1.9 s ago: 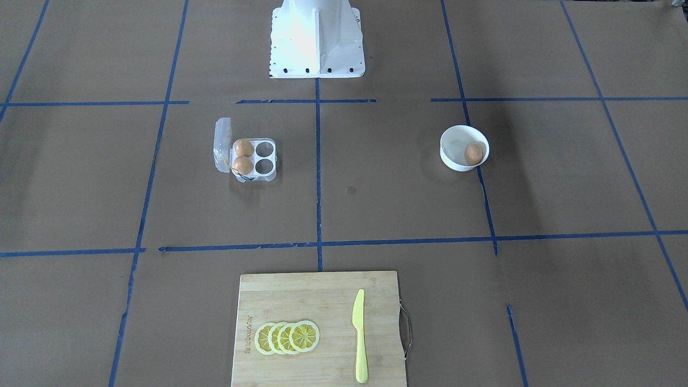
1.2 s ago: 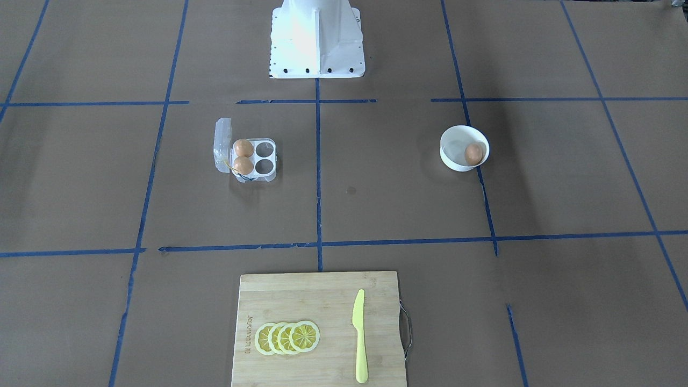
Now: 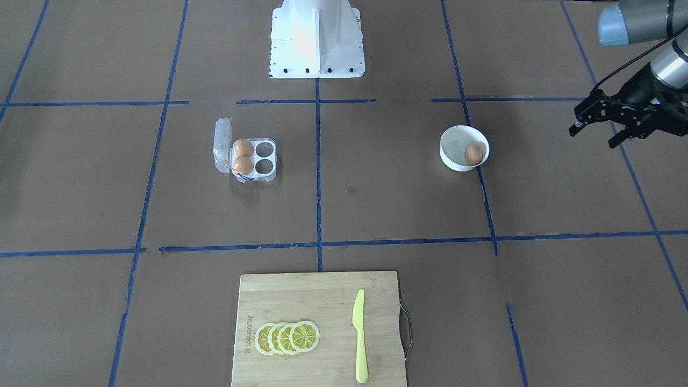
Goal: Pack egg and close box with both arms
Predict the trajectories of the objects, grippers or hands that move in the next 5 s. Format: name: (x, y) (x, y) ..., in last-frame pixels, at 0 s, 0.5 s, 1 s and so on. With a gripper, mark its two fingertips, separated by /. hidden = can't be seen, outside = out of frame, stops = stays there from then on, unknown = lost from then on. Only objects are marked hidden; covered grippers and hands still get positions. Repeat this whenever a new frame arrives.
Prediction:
brown egg: (473, 154) (473, 154) (473, 154) (473, 154) (473, 154) (473, 154) (473, 154) (472, 154) (471, 155) (470, 155) (452, 153)
robot's left gripper: (610, 146)/(572, 134) (537, 135)/(502, 131) (504, 133)/(469, 134) (488, 136)/(452, 142) (487, 140)/(453, 146) (487, 144)/(455, 149) (484, 148)/(455, 152) (484, 150)/(456, 153) (484, 151)/(458, 154) stops

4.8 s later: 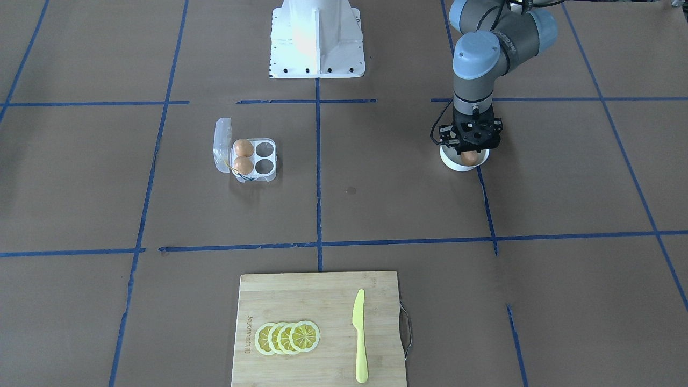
brown egg: (469, 156) (429, 150) (390, 144) (343, 141) (282, 146) (266, 142) (256, 137) (262, 142) stops
robot's left gripper: (478, 151)/(461, 153) (480, 147)/(462, 149) (439, 143)/(420, 143) (348, 138)/(329, 135) (290, 145)/(272, 140) (274, 140)/(257, 134) (268, 138)/(251, 131) (268, 139)/(251, 132) (279, 142)/(243, 128) (291, 140)/(253, 125) (352, 157)/(313, 140)
robot's right gripper: outside outside outside outside outside outside outside outside outside outside (29, 183)/outside

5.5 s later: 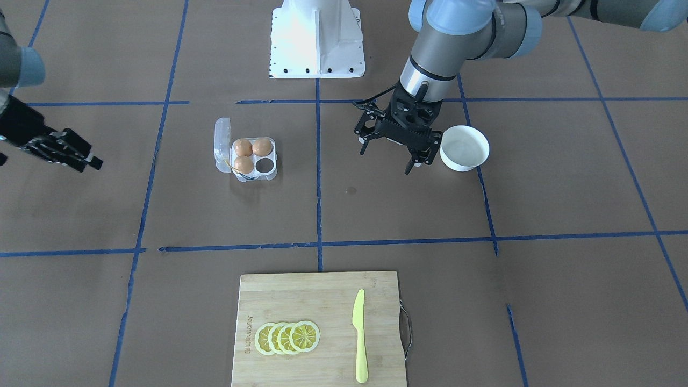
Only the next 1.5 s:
robot's left gripper: (408, 173)/(367, 155) (421, 175)/(380, 158) (427, 176)/(385, 159) (465, 180)/(421, 162)
robot's right gripper: (111, 166)/(93, 169) (216, 159)/(213, 160) (316, 140)/(297, 141) (304, 138)/(270, 138)

